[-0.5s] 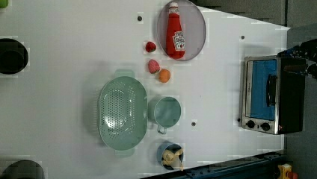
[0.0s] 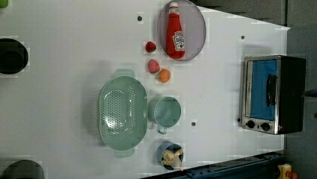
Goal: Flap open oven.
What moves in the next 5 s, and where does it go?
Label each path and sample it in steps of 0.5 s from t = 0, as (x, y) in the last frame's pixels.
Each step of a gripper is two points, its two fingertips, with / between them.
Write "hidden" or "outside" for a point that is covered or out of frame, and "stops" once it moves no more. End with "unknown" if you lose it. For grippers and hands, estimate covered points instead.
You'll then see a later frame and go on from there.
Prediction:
blue oven door with black handle: (262, 90) (262, 90) (262, 90) (262, 90) (262, 90) (262, 90) (262, 90) (262, 90) (262, 90) (258, 90) (247, 90)
robot gripper: (302, 94)/(307, 92) (298, 99)/(302, 100) (295, 105)/(298, 107) (285, 99)/(288, 102) (285, 97)/(288, 99) (283, 97)/(286, 99) (277, 96)/(280, 98) (271, 93)/(273, 95) (269, 92)/(272, 94) (258, 91)/(261, 93) (239, 89)/(242, 91)

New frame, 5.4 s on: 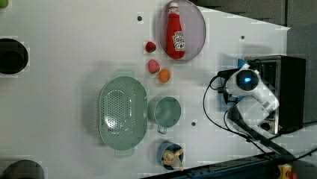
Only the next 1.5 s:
robot gripper: (225, 89)/(228, 91) (221, 89)/(224, 91) (221, 86)/(224, 88) (225, 77)/(226, 72)

